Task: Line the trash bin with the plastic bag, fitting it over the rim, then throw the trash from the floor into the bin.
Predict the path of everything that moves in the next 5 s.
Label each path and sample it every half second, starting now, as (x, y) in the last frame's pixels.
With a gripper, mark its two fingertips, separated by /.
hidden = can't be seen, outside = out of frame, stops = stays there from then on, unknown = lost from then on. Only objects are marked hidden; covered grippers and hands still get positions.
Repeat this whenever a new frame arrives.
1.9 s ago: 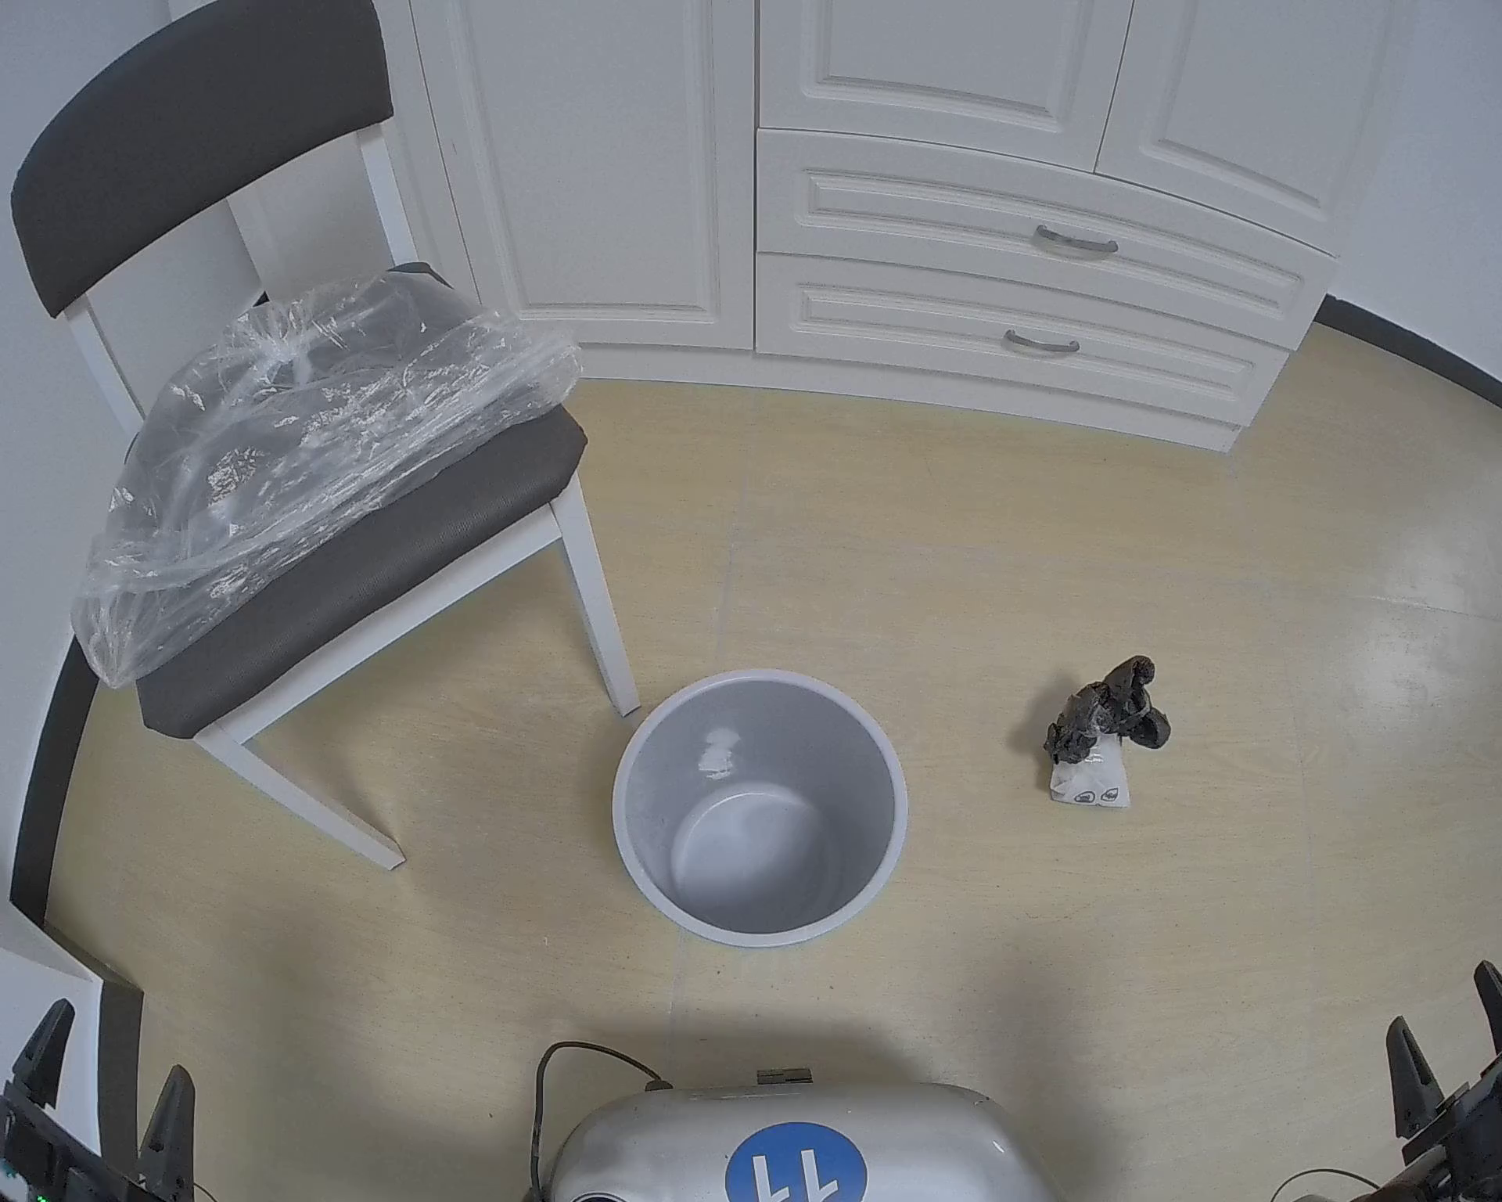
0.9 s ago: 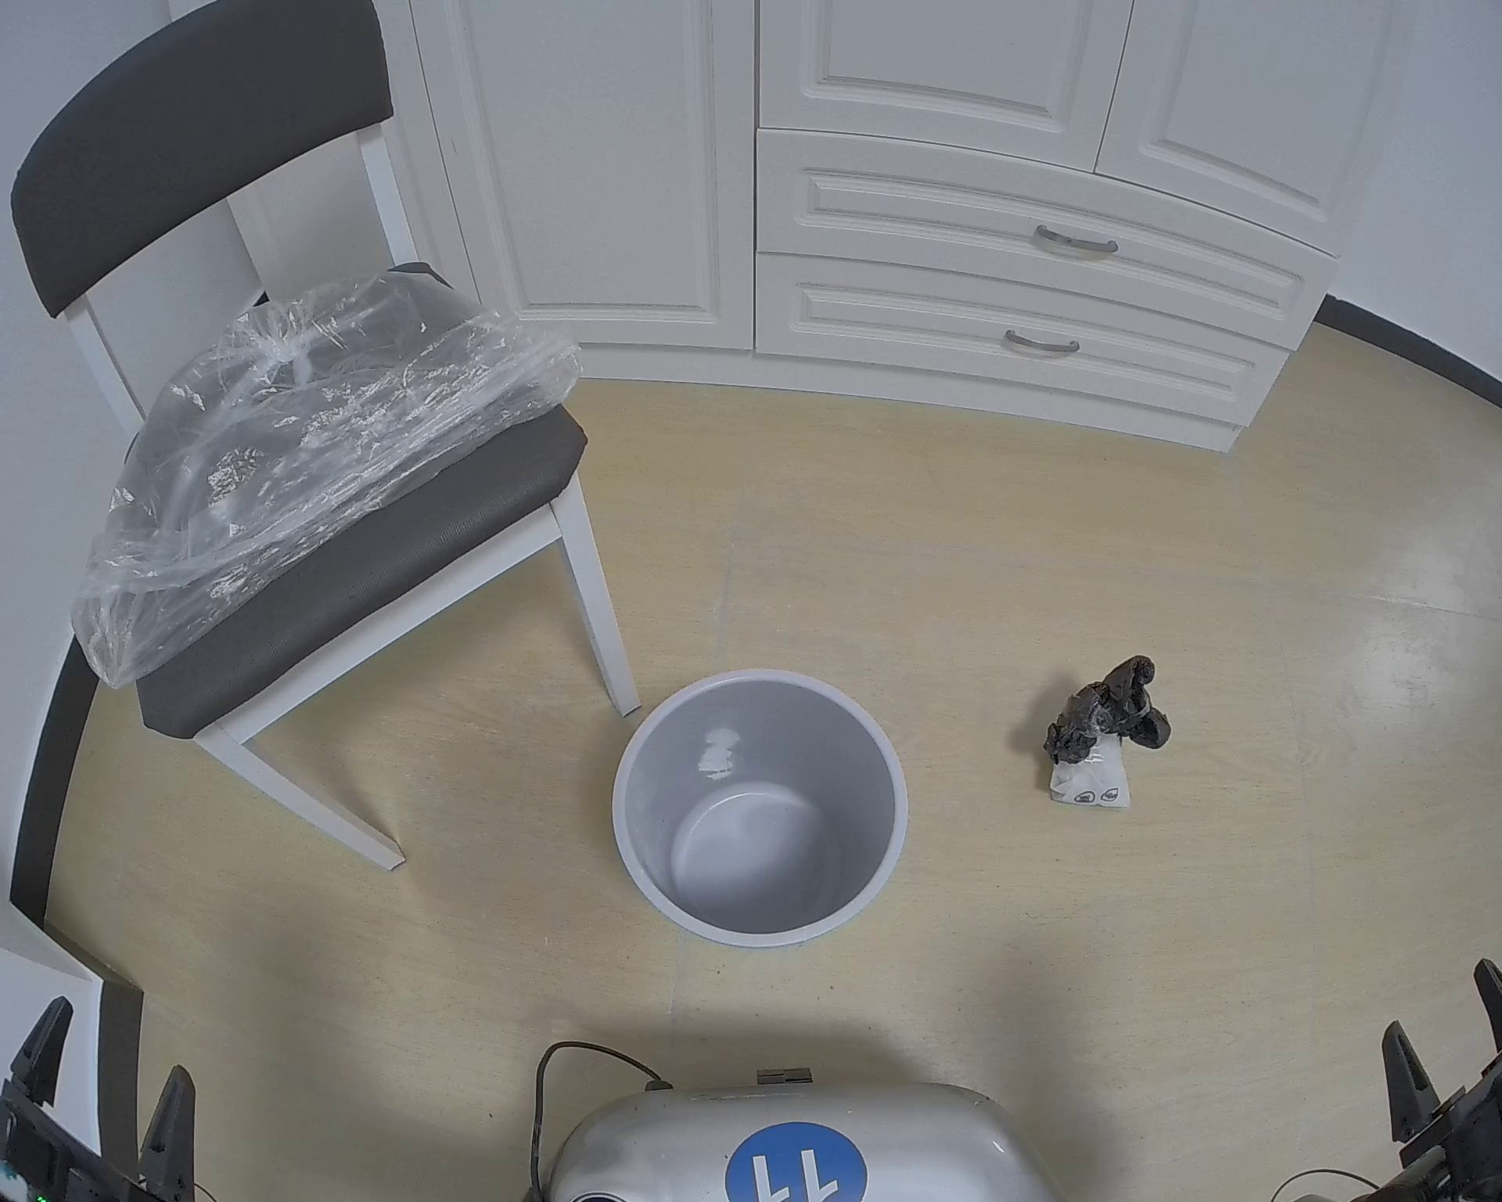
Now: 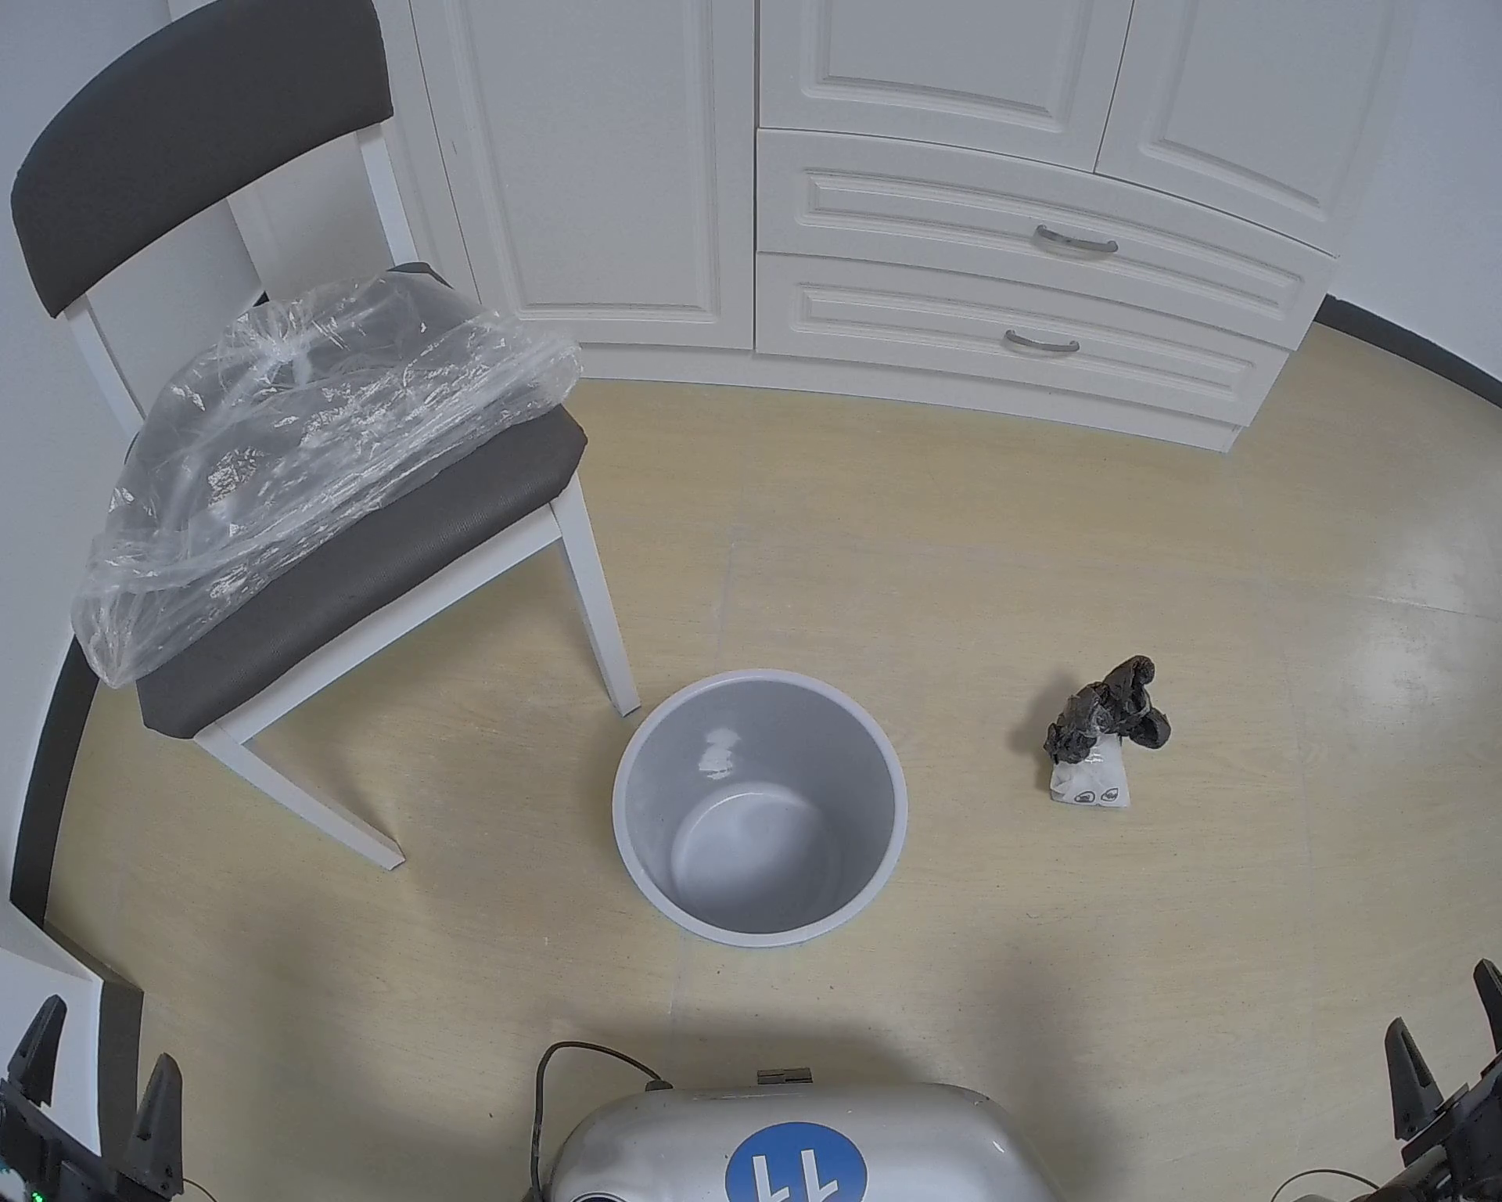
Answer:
robot's left gripper: (62, 1003)/(168, 1057) (17, 953)/(111, 1018) outside/(40, 858) outside/(38, 750) outside/(77, 732) outside/(78, 657) (22, 627)/(106, 621) (26, 601)/(109, 591) (21, 571)/(105, 557) (57, 572)/(85, 568) (72, 550)/(77, 549)
robot's right gripper: (1398, 1024)/(1479, 968) (1460, 965)/outside outside (1374, 459)/(1449, 505) (1323, 487)/(1407, 524) (1311, 485)/(1396, 522) (1300, 484)/(1386, 520) (1300, 470)/(1386, 508) (1298, 476)/(1384, 513) (1304, 473)/(1389, 510) (1284, 489)/(1372, 519)

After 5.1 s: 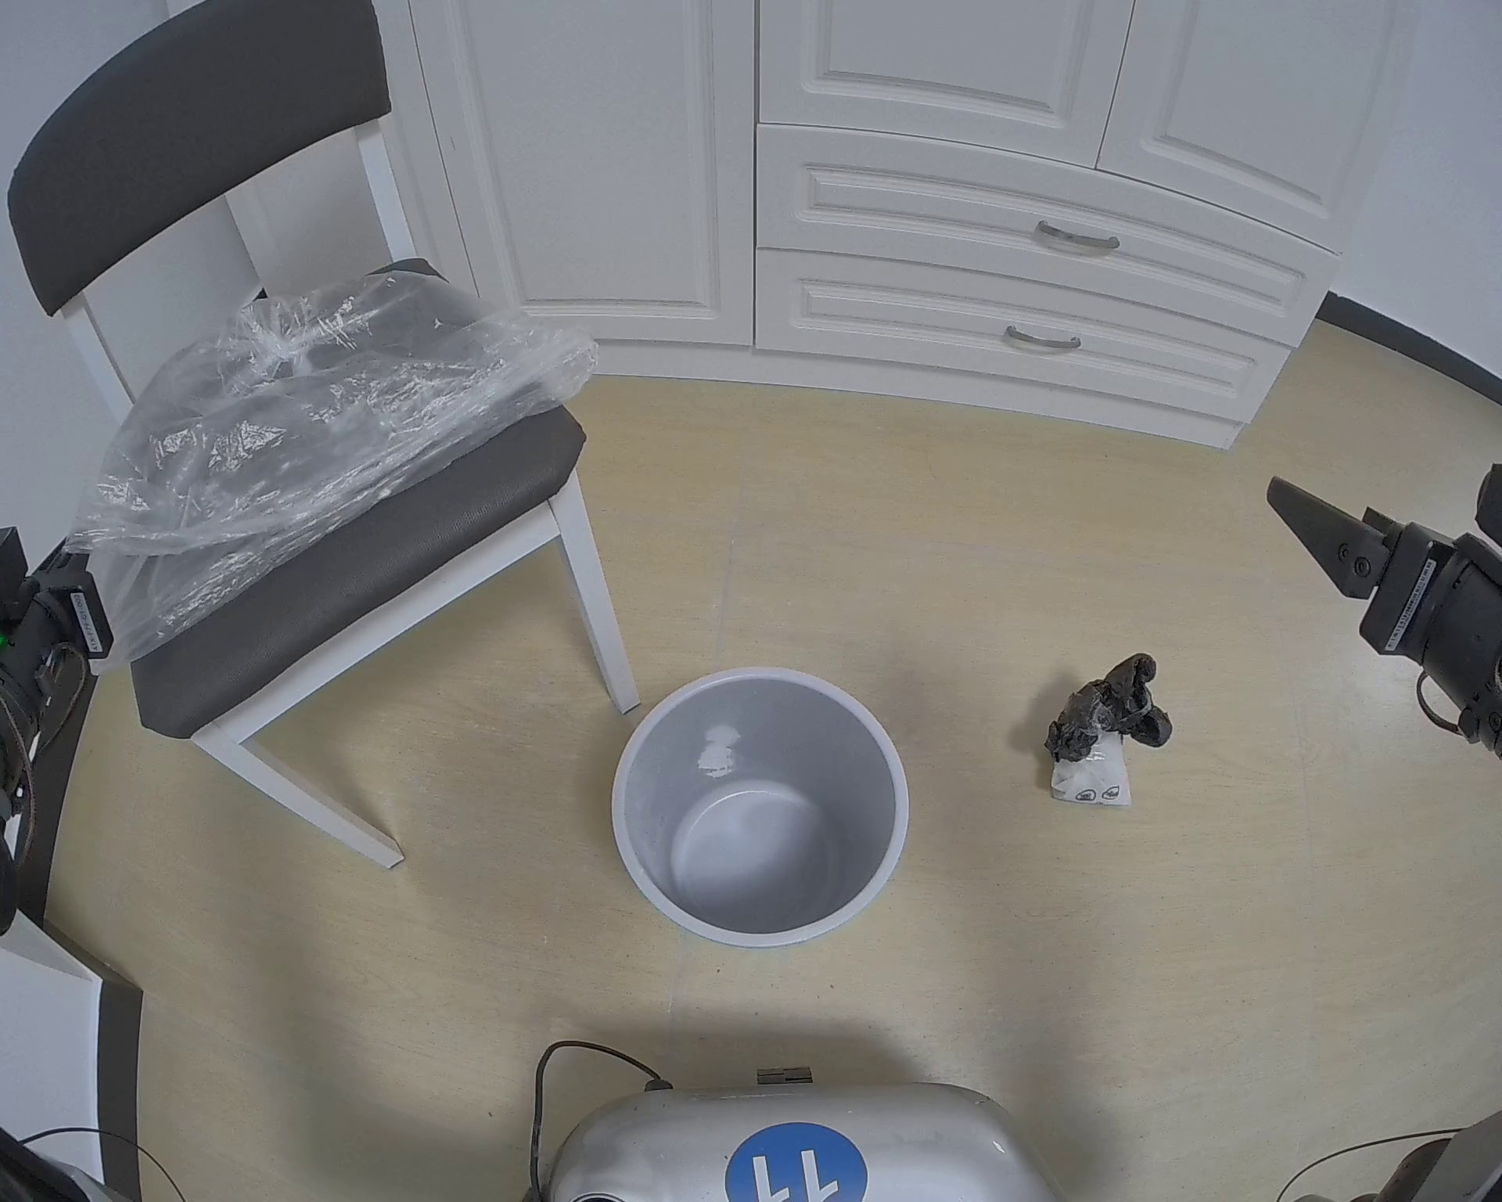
clear plastic bag: (312, 439) (334, 471) (355, 504) (372, 565) (378, 664) (370, 730) (352, 733) (331, 720) (309, 729) (297, 737) (334, 748)
robot's left gripper: (76, 544)/(81, 543) (109, 521)/(115, 520) (103, 466)/(109, 466) (72, 473)/(76, 474) (46, 470)/(49, 472) (34, 495)/(36, 499) (23, 482)/(24, 486) (12, 474)/(13, 478) outside stops
robot's right gripper: (1280, 487)/(1369, 516) (1200, 503)/(1315, 520) (1033, 604)/(1174, 591) (899, 634)/(1056, 617) (798, 750)/(959, 718) (776, 800)/(933, 761) (775, 832)/(928, 788) (713, 785)/(867, 762) (660, 795)/(813, 774) (651, 807)/(802, 787) (728, 799)/(736, 798)

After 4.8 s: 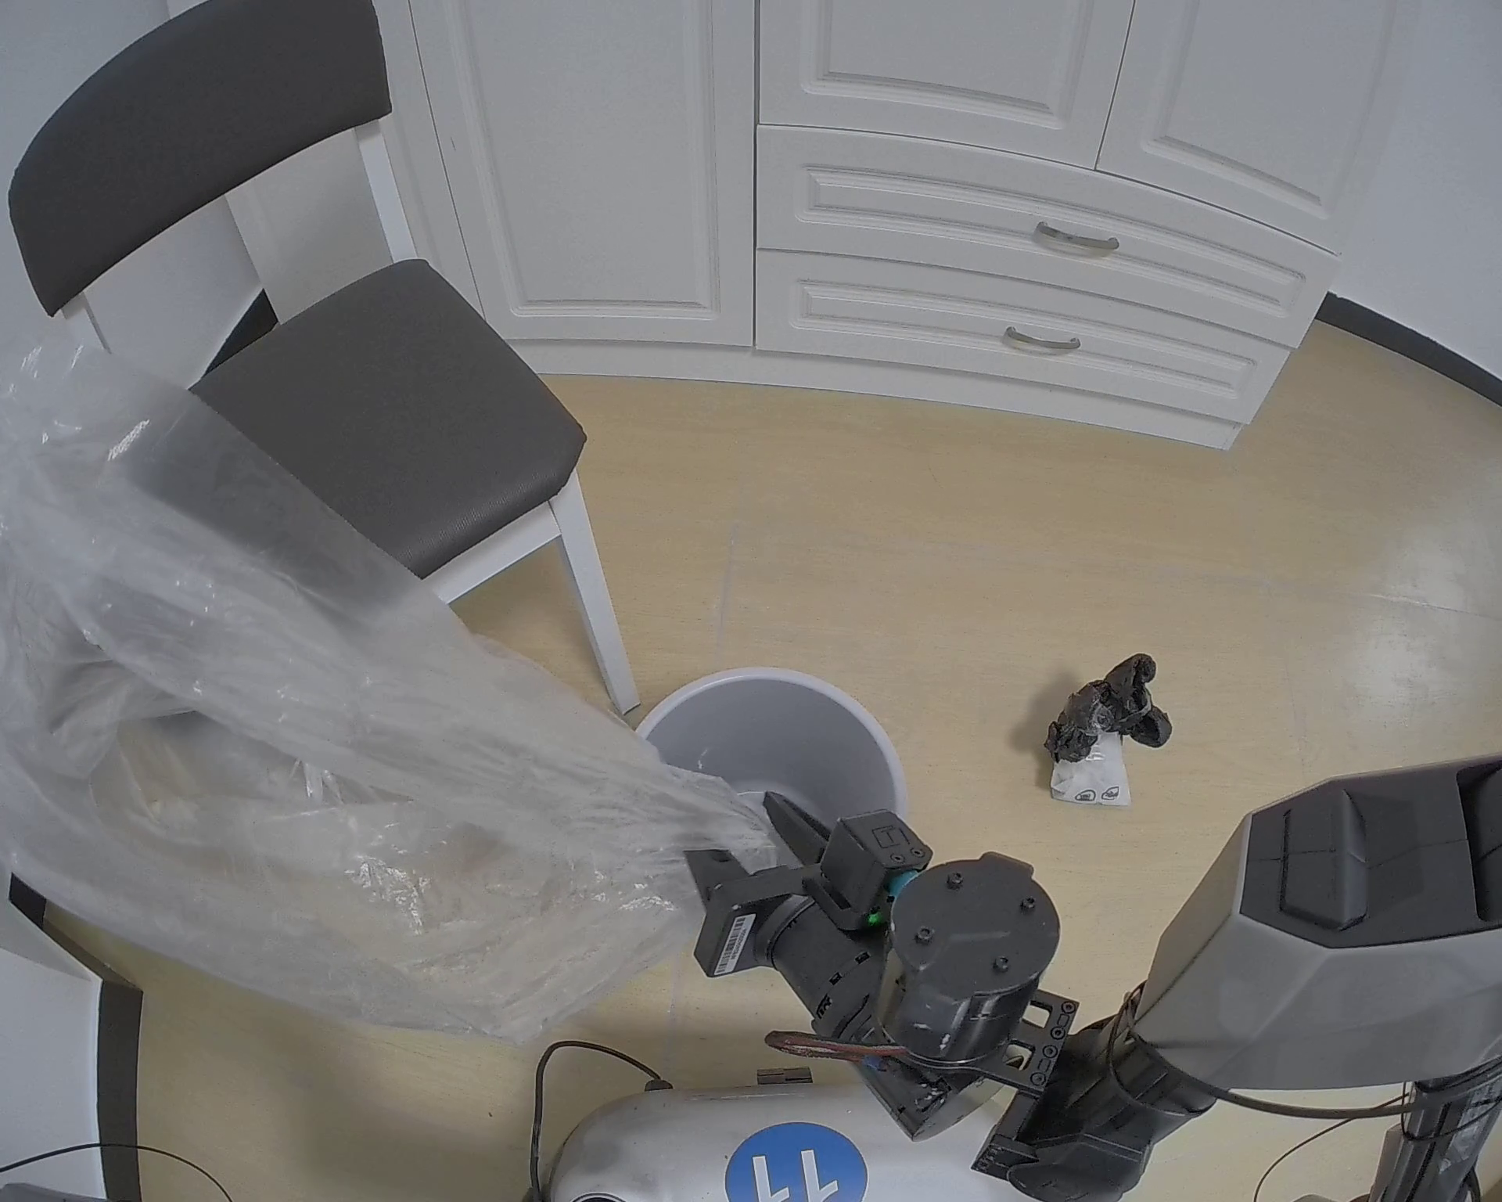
clear plastic bag: (300, 742) (385, 758) (567, 784) (713, 805) (714, 805) (717, 802) (720, 800) (727, 799) (747, 788) (784, 764) (811, 767)
robot's left gripper: outside (79, 575)/(82, 581) (353, 812)/(361, 819) (312, 795)/(320, 800) (281, 740)/(288, 744) (269, 705)/(275, 709) (252, 697)/(258, 701) (296, 703)/(302, 707) (427, 705)/(434, 710) (634, 633)/(643, 636) (670, 645)/(678, 647)
robot's right gripper: (686, 811)/(768, 800) (791, 726)/(799, 726) (988, 633)/(995, 632) (1120, 645)/(1127, 643) (1135, 764)/(1141, 759) (1139, 834)/(1145, 828) (1170, 823)/(1176, 817) (1155, 783)/(1161, 776) (1065, 736)/(1073, 730) (940, 778)/(948, 772) (858, 791)/(865, 788)

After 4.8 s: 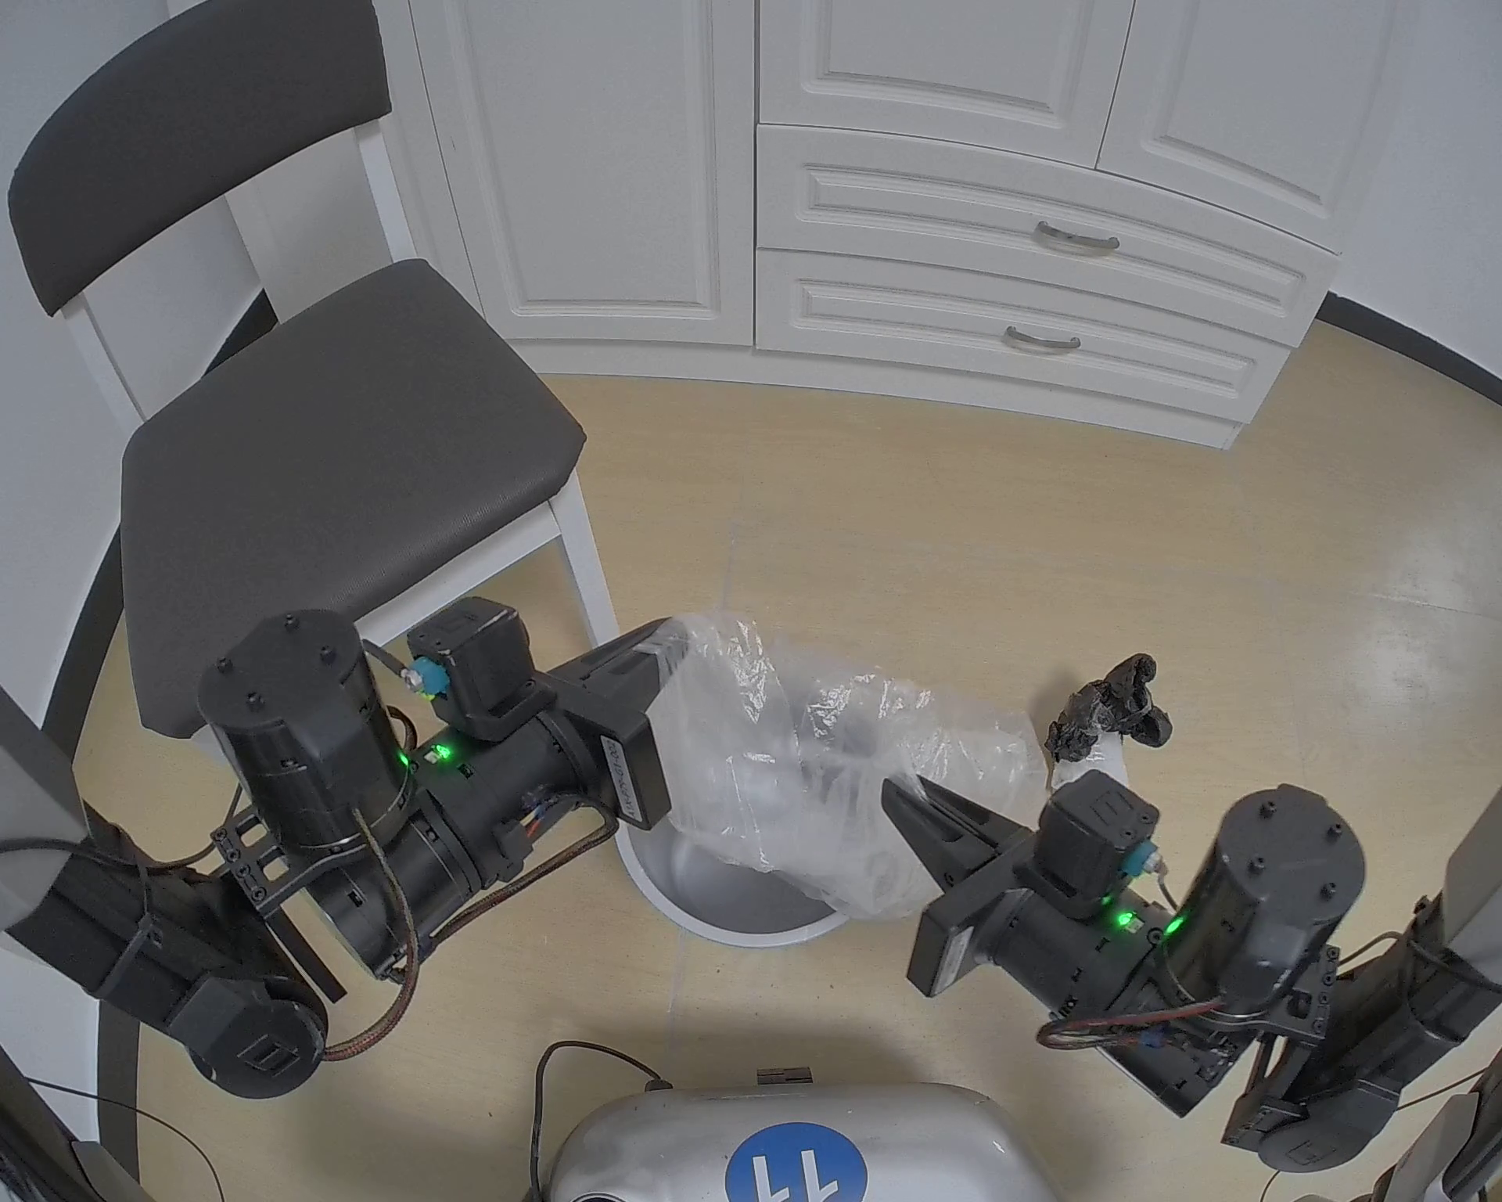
clear plastic bag: (824, 763) (793, 774) (762, 784) (749, 789) (767, 805) (784, 822) (784, 812) (783, 808) (779, 824) (778, 855) (776, 869)
robot's left gripper: (668, 632)/(676, 635) (669, 661)/(677, 663) (658, 661)/(666, 663) (661, 666)/(669, 668) (690, 690)/(697, 691) (697, 705)/(703, 706) (585, 676)/(590, 677) (533, 692)/(538, 694) (524, 745)/(529, 748) (496, 818)/(501, 823) (486, 847)/(490, 852)
robot's right gripper: (892, 788)/(900, 784) (834, 794)/(842, 792) (821, 800)/(827, 798) (853, 804)/(859, 802) (915, 809)/(920, 806) (954, 809)/(960, 807) (1024, 808)/(1029, 804) (1063, 840)/(1067, 836) (1056, 891)/(1060, 886) (1074, 924)/(1077, 918) (1086, 952)/(1089, 947)

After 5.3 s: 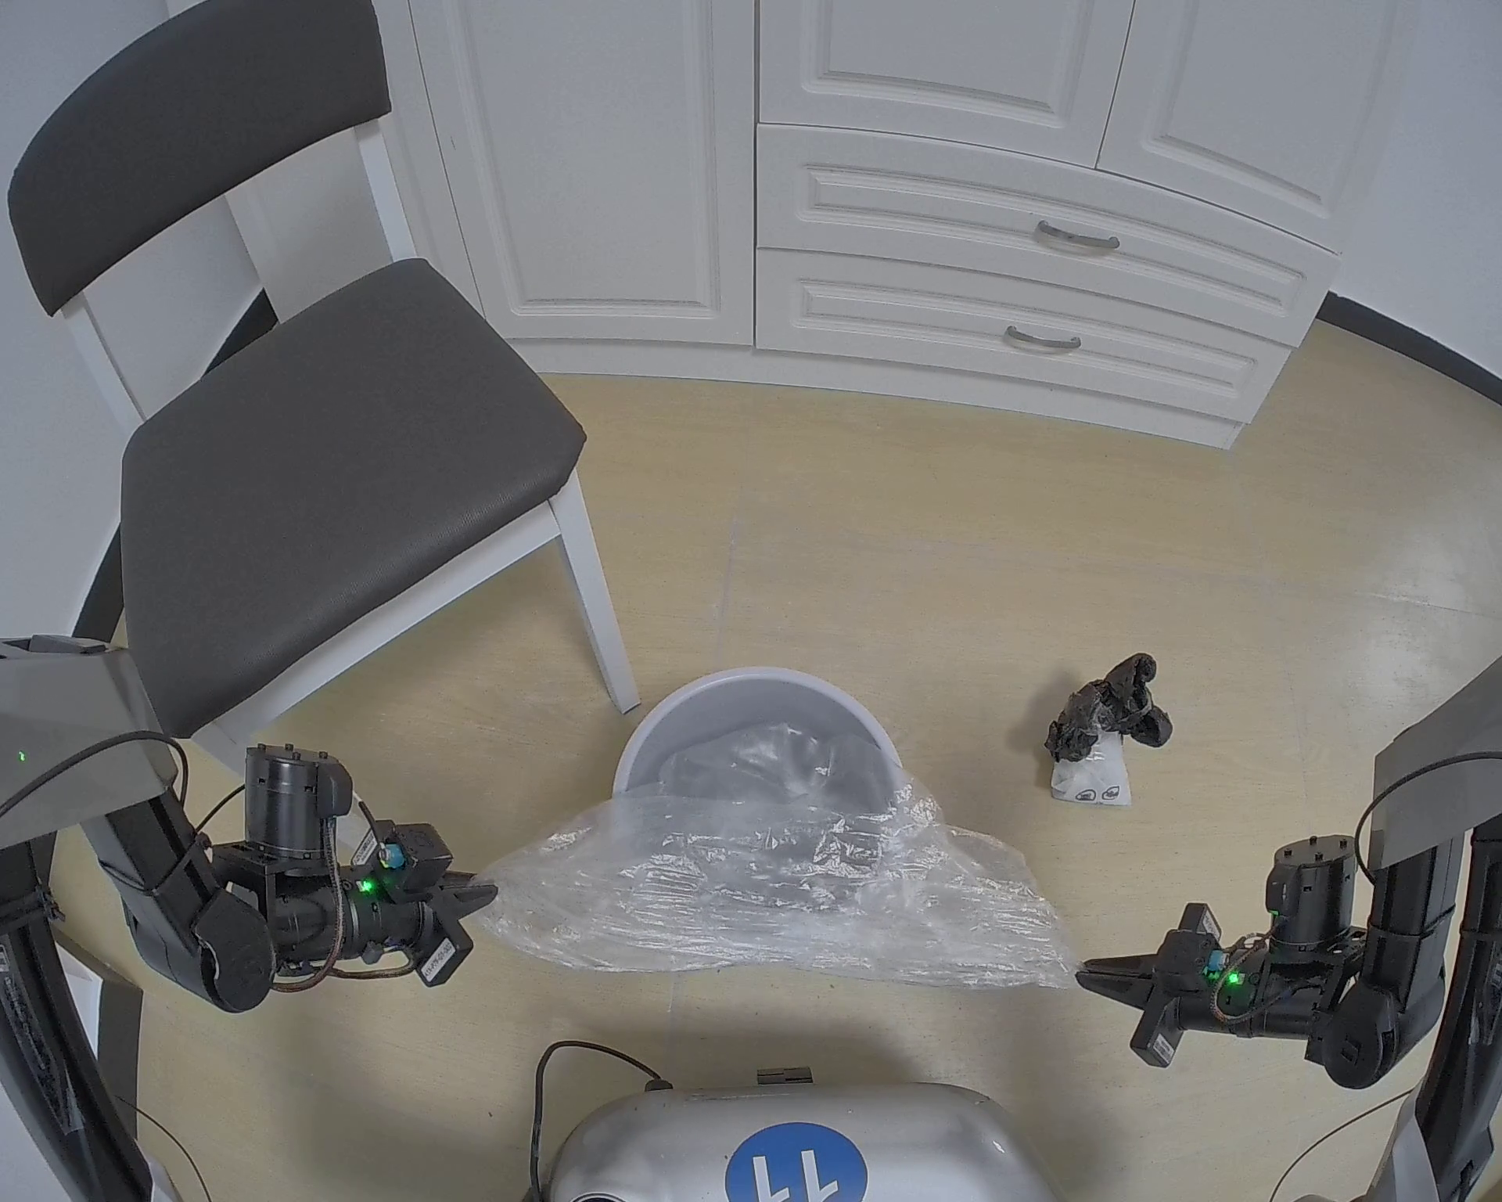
clear plastic bag: (774, 873) (770, 880) (758, 870) (762, 866) (769, 856) (770, 850) stops
robot's left gripper: (486, 887)/(490, 892) (468, 890)/(472, 895) (440, 814)/(445, 819) (482, 839)/(486, 843) (522, 743)/(527, 745) (533, 741)/(539, 743) (527, 738)/(533, 740) (477, 727)/(576, 767) (462, 720)/(563, 760) stops
robot's right gripper: (1085, 981)/(1088, 975) (1088, 984)/(1090, 978) (1096, 901)/(1099, 896) (1086, 909)/(1090, 905) (1097, 866)/(1100, 861) (1035, 916)/(1107, 814) (881, 878)/(979, 773) (799, 889)/(892, 771) (816, 939)/(906, 811) (815, 962)/(898, 833) (769, 955)/(845, 827)

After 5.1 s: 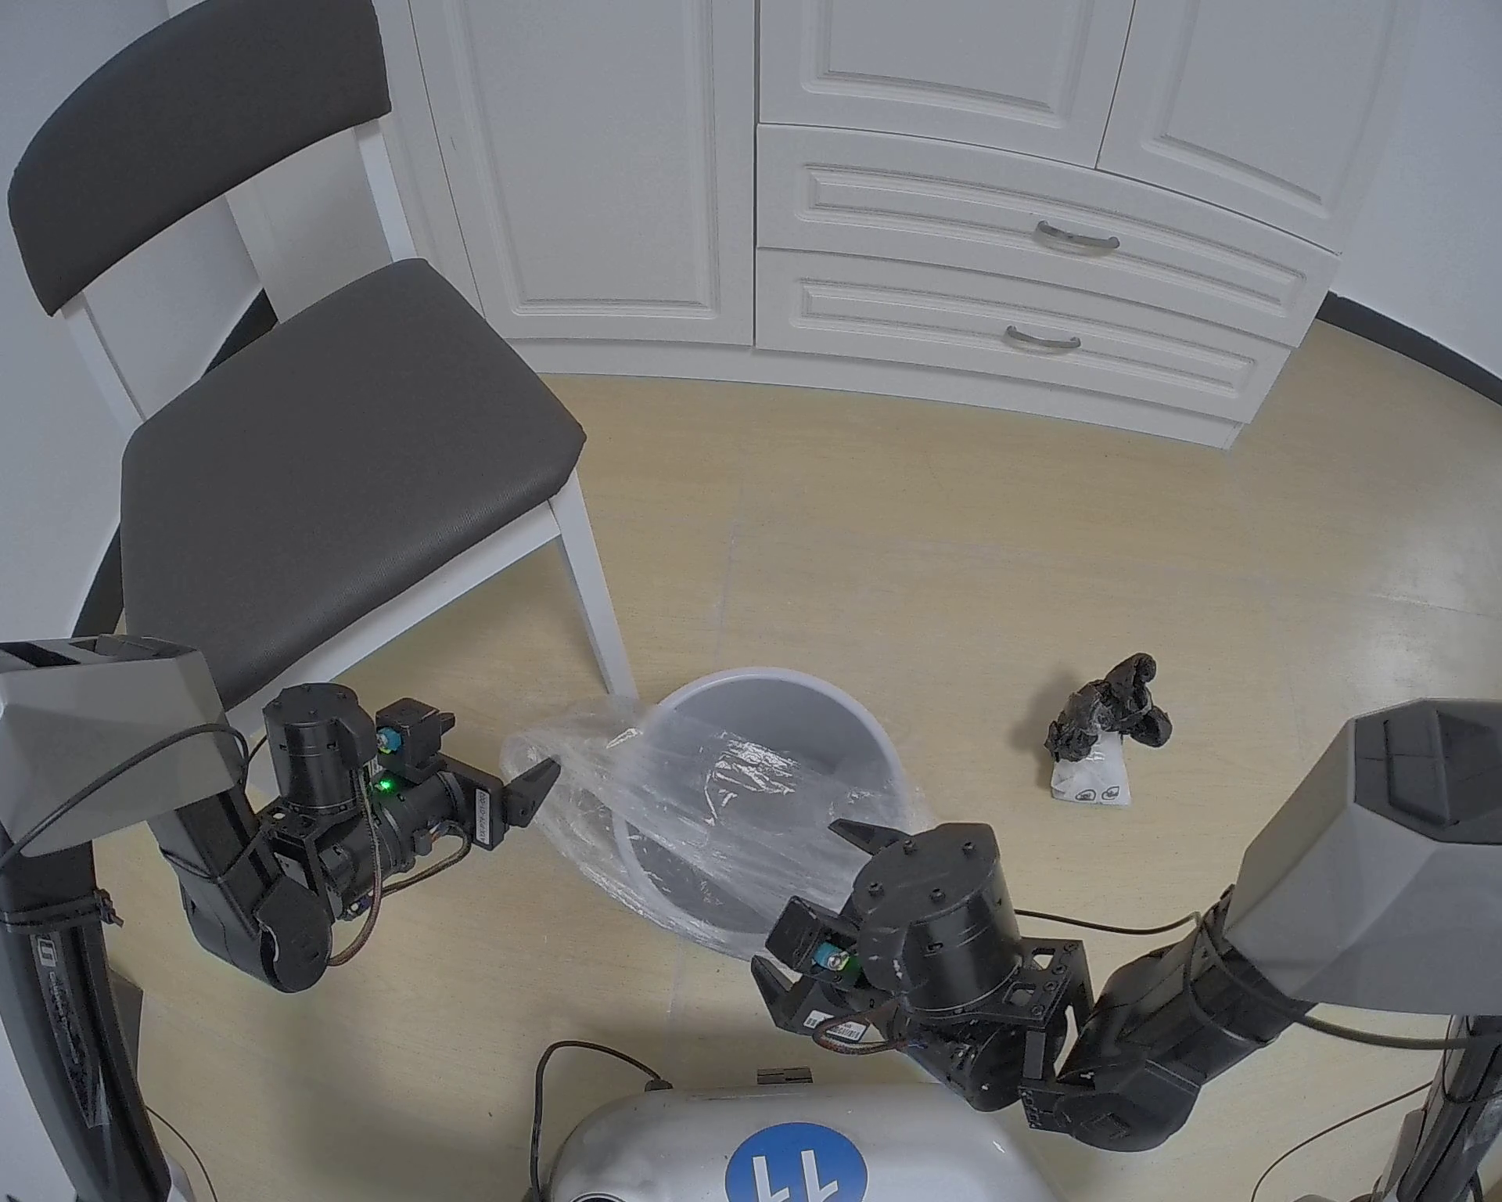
clear plastic bag: (763, 845) (762, 844) (760, 840) (756, 817) (756, 789) (756, 785) (757, 776) stops
robot's left gripper: (450, 723)/(551, 763) (444, 716)/(545, 754) (437, 710)/(538, 747) (432, 689)/(533, 715) (437, 663)/(538, 682) (442, 664)/(543, 682) (448, 676)/(549, 696) (461, 687)/(563, 710) (475, 703)/(578, 732) (490, 732)/(593, 753) (498, 704)/(599, 708)
robot's right gripper: (764, 957)/(838, 830) (719, 941)/(788, 828) (766, 839)/(771, 833) (788, 702)/(792, 697) (804, 614)/(808, 610) (767, 641)/(829, 580) (749, 662)/(830, 572) (813, 708)/(909, 610) (861, 699)/(987, 633) (847, 735)/(984, 725) (898, 732)/(1016, 736)

